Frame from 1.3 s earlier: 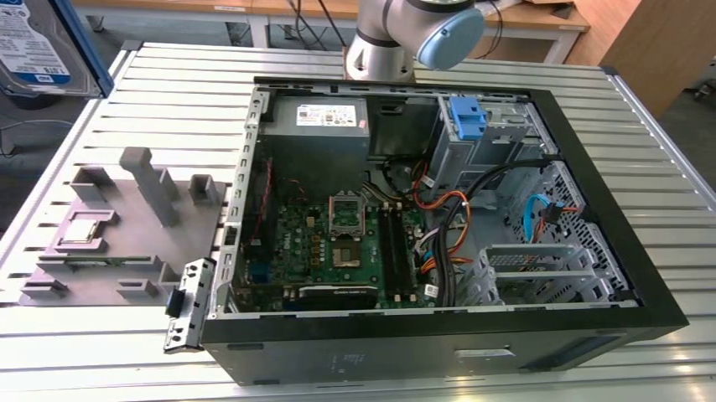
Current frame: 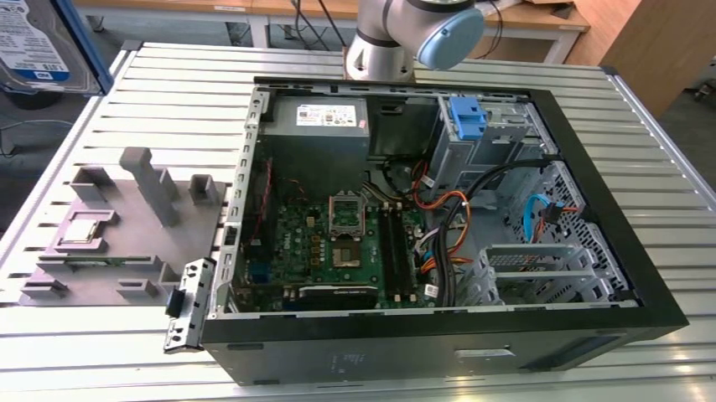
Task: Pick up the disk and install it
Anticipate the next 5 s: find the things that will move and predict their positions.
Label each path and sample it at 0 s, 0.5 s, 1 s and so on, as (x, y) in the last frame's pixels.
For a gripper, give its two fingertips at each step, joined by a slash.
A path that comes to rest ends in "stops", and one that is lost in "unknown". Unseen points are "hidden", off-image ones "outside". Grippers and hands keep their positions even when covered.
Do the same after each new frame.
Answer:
hard disk in blue caddy: (21, 29) (29, 29) (37, 28) (45, 28) (47, 28) (49, 28) (55, 29) (62, 29) (71, 29) (82, 30) (92, 30)

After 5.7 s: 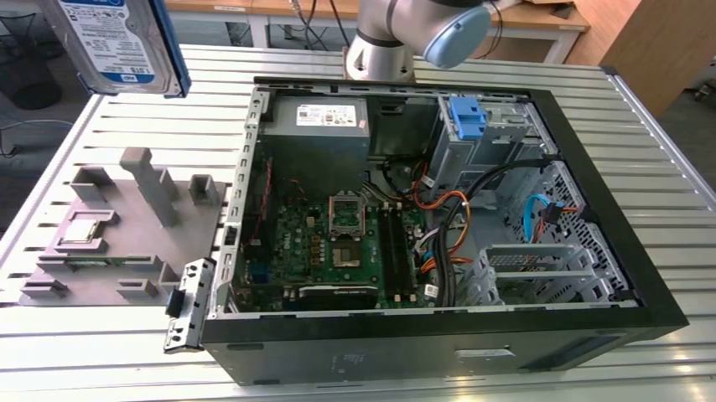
hard disk in blue caddy: (109, 30) (121, 30) (133, 30) (145, 31) (157, 31) (169, 31) (180, 31) (190, 31) (199, 31) (205, 31) (210, 31)

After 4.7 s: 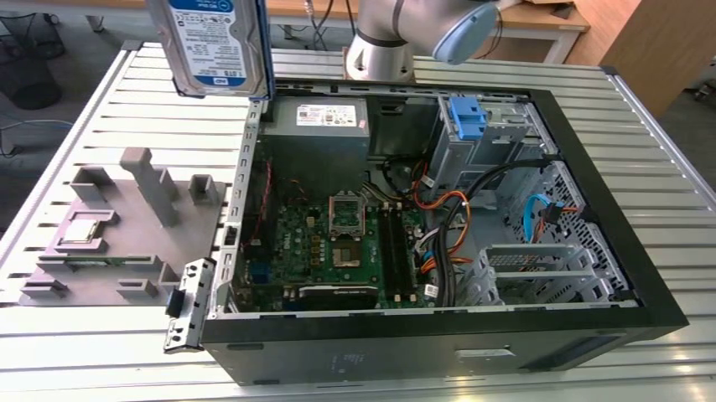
hard disk in blue caddy: (208, 31) (212, 31) (217, 31) (222, 31) (226, 31) (230, 31) (233, 31) (236, 31) (239, 31) stops

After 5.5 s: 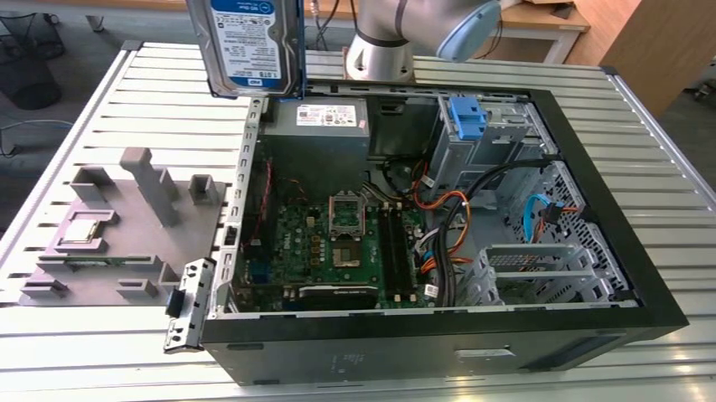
hard disk in blue caddy: (246, 31) (248, 31) (250, 31) (253, 31) (257, 31) (264, 31) (270, 32) (275, 32) (281, 32) (287, 32) (295, 32)
gripper: outside outside outside outside outside outside outside outside outside/(277, 0) outside/(285, 0) outside/(293, 1)

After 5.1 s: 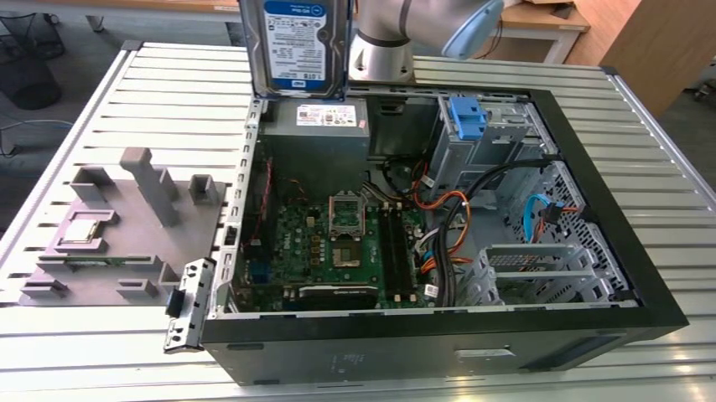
hard disk in blue caddy: (296, 32) (306, 32) (315, 32) (324, 32) (335, 32) (345, 32) (355, 32) (366, 33) (373, 34) stops
gripper: outside/(294, 1) outside/(300, 1) outside/(312, 1) outside/(325, 2) outside/(336, 2) outside/(348, 3) outside/(358, 3) outside/(370, 4) outside/(380, 4) stops

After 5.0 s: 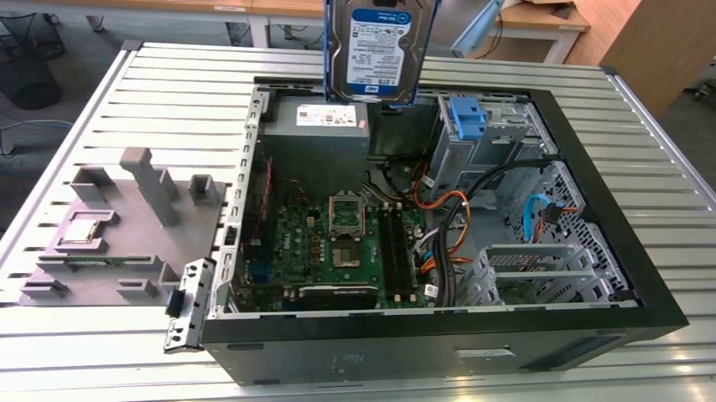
hard disk in blue caddy: (377, 37) (377, 40) (379, 45) (380, 48) (380, 51) (381, 54) (382, 58) (384, 63) (387, 66) (390, 69) (393, 71)
gripper: outside/(382, 7) outside/(382, 9) (382, 2)/(383, 16) (383, 4)/(384, 19) (383, 8)/(385, 22) (384, 11)/(386, 27) (386, 15)/(387, 31) (388, 19)/(390, 35) (391, 23)/(392, 39) (394, 26)/(396, 42) (399, 28)/(401, 44)

